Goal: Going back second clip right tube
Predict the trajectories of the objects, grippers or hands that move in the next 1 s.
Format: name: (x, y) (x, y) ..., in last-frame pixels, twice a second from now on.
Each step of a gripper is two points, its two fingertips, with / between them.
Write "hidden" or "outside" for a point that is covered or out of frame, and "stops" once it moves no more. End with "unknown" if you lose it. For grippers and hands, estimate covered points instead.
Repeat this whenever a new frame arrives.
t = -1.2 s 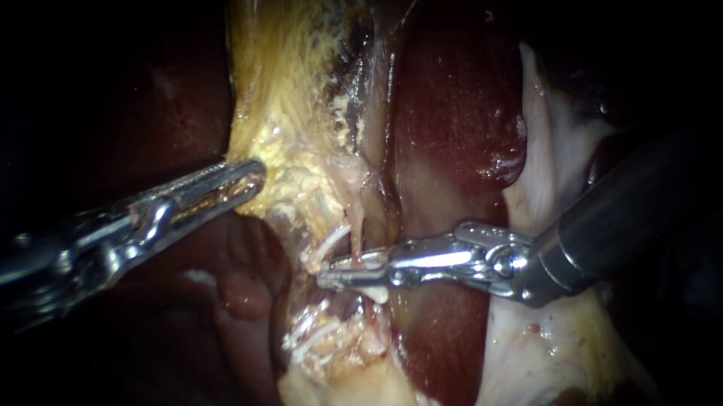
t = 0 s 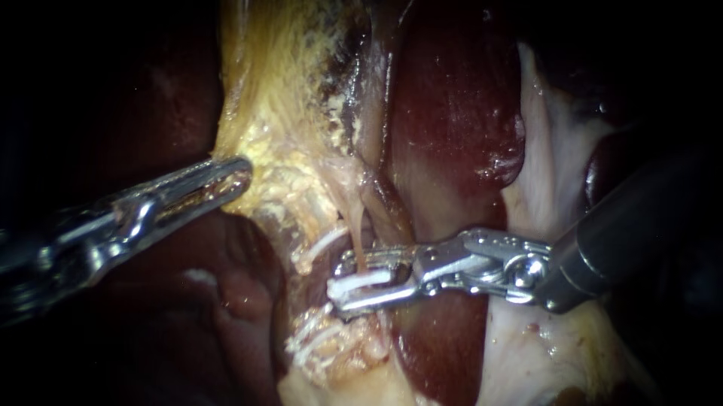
right gripper: (340, 265)/(336, 309) (392, 218)/(394, 280) (445, 184)/(454, 256)

